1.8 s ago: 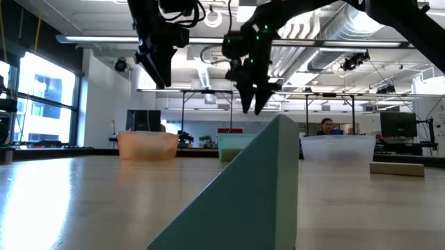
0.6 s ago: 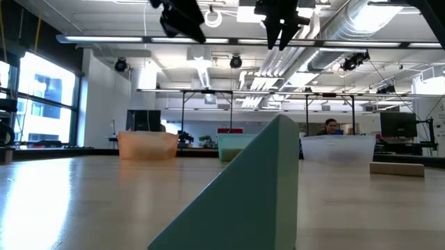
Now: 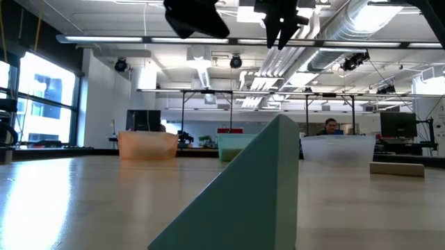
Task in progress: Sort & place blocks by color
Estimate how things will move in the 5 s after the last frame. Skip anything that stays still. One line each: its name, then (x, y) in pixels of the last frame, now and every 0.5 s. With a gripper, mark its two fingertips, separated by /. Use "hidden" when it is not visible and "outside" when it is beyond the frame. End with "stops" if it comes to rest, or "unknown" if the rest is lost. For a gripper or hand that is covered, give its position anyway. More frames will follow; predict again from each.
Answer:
green triangular block: (240, 194) (240, 194) (240, 194) (242, 193) (241, 193) (204, 183) (199, 136) (191, 112) (178, 114) (166, 120) (154, 126)
robot's left gripper: (231, 40)/(223, 14) (271, 86)/(265, 52) (282, 117)/(263, 72) (284, 205)/(247, 208) (301, 239)/outside (264, 230)/(255, 234) (217, 141)/(213, 140) (197, 117)/(194, 117) (184, 115)/(183, 115) (162, 120)/(163, 120) (154, 125)/(157, 125)
robot's right gripper: (270, 49)/(279, 50) (269, 48)/(278, 50) (267, 48)/(276, 49) (266, 47)/(276, 49) (265, 47)/(275, 49) (267, 47)/(277, 50) (265, 41)/(273, 44) (267, 33)/(276, 37) (266, 27)/(274, 31) (268, 26)/(276, 29) (265, 15)/(275, 21)

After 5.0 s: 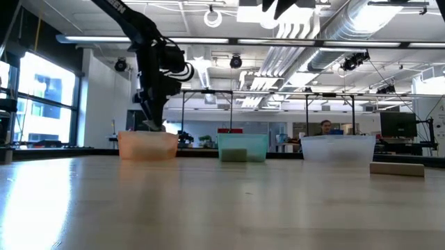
green triangular block: (154, 126) (152, 132) (150, 138) (148, 143) (146, 145) stops
flat wooden block: (397, 169) (397, 169) (397, 169) (397, 169) (397, 169) (397, 169) (397, 169) (386, 163) (357, 149) (306, 110) (319, 103)
robot's left gripper: (154, 125)/(157, 125) (151, 134)/(154, 135) (147, 132)/(149, 134) (144, 132)/(149, 135) (152, 121)/(158, 121) (171, 88)/(178, 85) (173, 62)/(181, 57) (175, 55)/(184, 48) (178, 50)/(186, 42) (178, 50)/(183, 42) (178, 50)/(182, 44)
robot's right gripper: (265, 15)/(275, 21) (288, 48)/(301, 50) (348, 90)/(358, 85) (403, 111)/(406, 105) (412, 122)/(416, 122) (403, 154)/(405, 155) (410, 171)/(409, 169) (413, 175)/(412, 174) (375, 154)/(375, 155) (311, 116)/(316, 117) (318, 106)/(324, 106)

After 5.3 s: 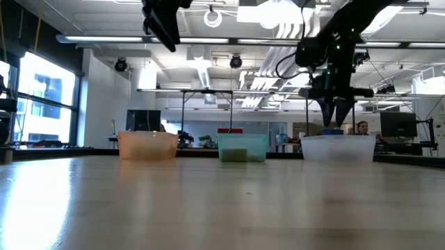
flat wooden block: (331, 124) (339, 143) (341, 150) hidden hidden hidden hidden hidden hidden hidden hidden
robot's left gripper: (174, 52)/(178, 46) (163, 47)/(167, 38) (154, 34)/(158, 23) (141, 4)/outside outside (118, 14)/outside (117, 56)/(109, 41) (120, 78)/(113, 65) (124, 84)/(120, 73) (124, 87)/(123, 75) (124, 87)/(123, 75)
robot's right gripper: (328, 125)/(334, 125) (335, 144)/(342, 143) (338, 148)/(346, 147) (340, 146)/(353, 145) (314, 104)/(326, 104) (281, 38)/(289, 45) (276, 16)/(282, 26) (300, 4)/(304, 16) (332, 25)/(334, 39) (343, 49)/(341, 64) (343, 80)/(341, 94)

